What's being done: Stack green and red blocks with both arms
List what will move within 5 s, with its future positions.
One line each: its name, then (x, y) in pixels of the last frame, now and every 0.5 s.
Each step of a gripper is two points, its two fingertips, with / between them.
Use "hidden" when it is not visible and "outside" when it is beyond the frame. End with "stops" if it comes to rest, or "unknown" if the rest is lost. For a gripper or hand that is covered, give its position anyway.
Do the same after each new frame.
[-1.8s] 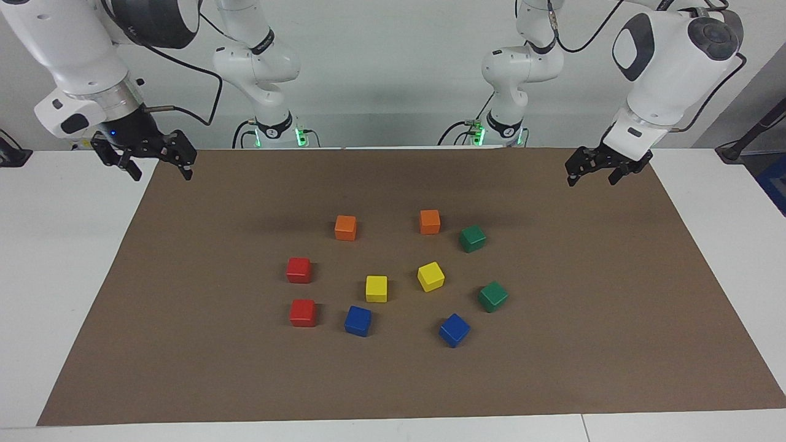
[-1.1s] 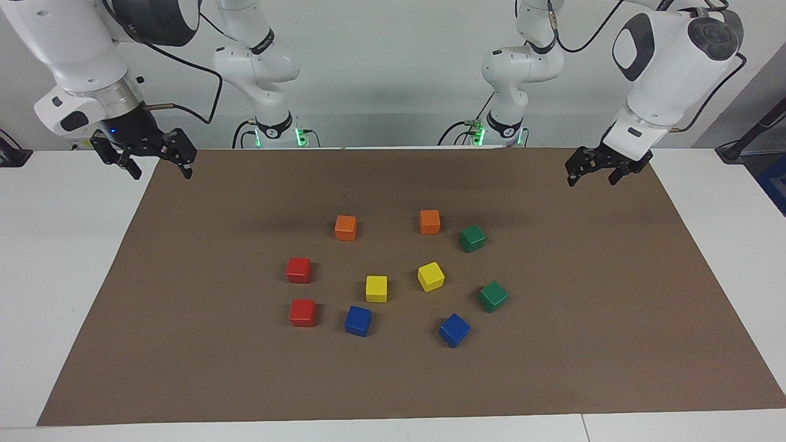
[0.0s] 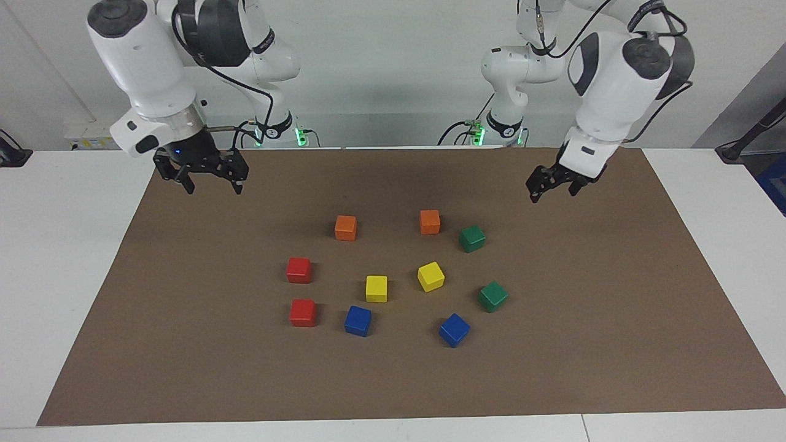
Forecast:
red block: (298, 270) (298, 270) (298, 270) (298, 270) (298, 270) (298, 270) (298, 270) (296, 270) (287, 268) (263, 271) (244, 273)
green block: (473, 238) (473, 238) (473, 238) (473, 238) (474, 238) (493, 237) (560, 241) (578, 259) (578, 265) hidden hidden
robot's left gripper: (537, 199)/(573, 192) (478, 248)/(507, 235) (469, 249)/(496, 236) (460, 249)/(485, 235) (459, 249)/(484, 236) (480, 241)/(496, 235) (559, 241)/(577, 239) (569, 267)/(588, 266) (571, 270)/(590, 268) (575, 272)/(606, 266) (535, 296)/(562, 280)
robot's right gripper: (192, 190)/(236, 190) (247, 227)/(285, 232) (269, 247)/(304, 253) (276, 251)/(310, 257) (279, 263)/(312, 268) (279, 265)/(311, 270) (278, 268)/(311, 273) (286, 270)/(306, 274) (278, 266)/(297, 269) (235, 266)/(255, 267) (236, 272)/(256, 273)

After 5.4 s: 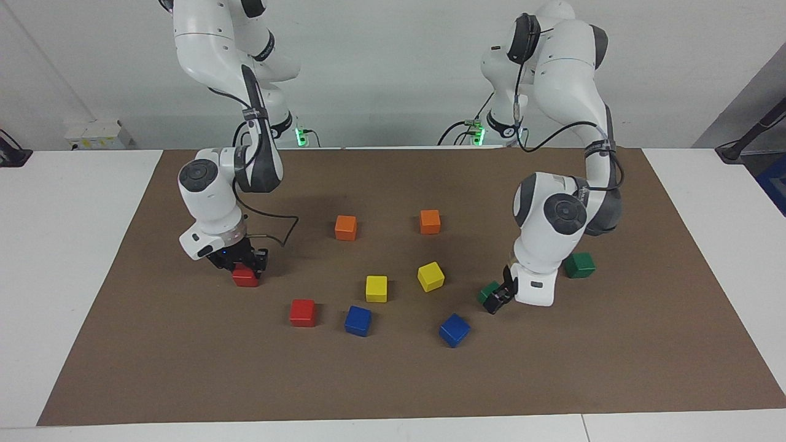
red block: (302, 312) (302, 312) (302, 312) (302, 312) (302, 312) (302, 312) (302, 312) (302, 312) (296, 308) (258, 281) (241, 267)
green block: (493, 296) (493, 296) (492, 296) (508, 287) (569, 263) (598, 254) (590, 256) stops
robot's left gripper: (493, 311)/(518, 291) (493, 314)/(518, 294) (486, 313)/(511, 294) (490, 302)/(504, 291) (562, 272)/(580, 265) (586, 261)/(605, 259) (582, 261)/(602, 260) (579, 263)/(599, 263) (578, 263)/(600, 263) (576, 260)/(610, 259) (591, 236)/(627, 234)
robot's right gripper: (237, 275)/(257, 276) (236, 274)/(258, 276) (243, 259)/(279, 266) (263, 279)/(300, 285) (278, 296)/(314, 301) (282, 307)/(319, 309) (284, 317)/(321, 319) (288, 319)/(314, 321) (288, 314)/(309, 316) (244, 284)/(267, 283) (229, 277)/(251, 276)

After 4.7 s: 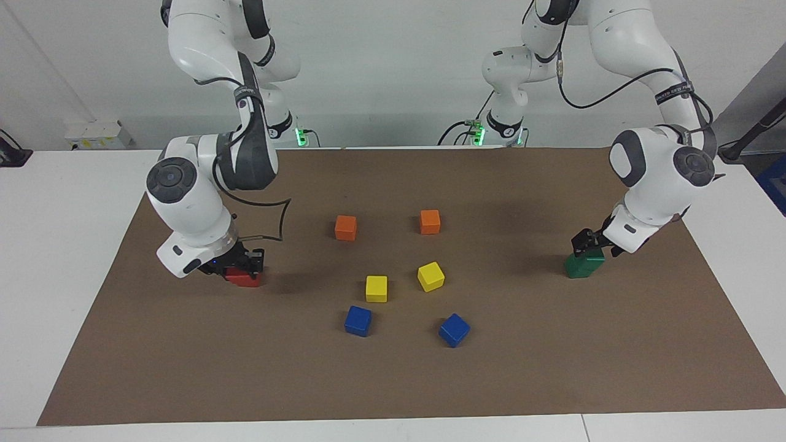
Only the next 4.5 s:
robot's left gripper: (579, 254)/(614, 253) (599, 217)/(636, 216) (600, 182)/(639, 180) (592, 185)/(630, 181) stops
robot's right gripper: (229, 277)/(252, 276) (231, 274)/(253, 273) (229, 279)/(250, 279) (229, 275)/(250, 277) (224, 268)/(258, 271) (217, 260)/(253, 264) (194, 235)/(235, 240) (165, 189)/(208, 187) (167, 174)/(210, 172) (159, 172)/(203, 172)

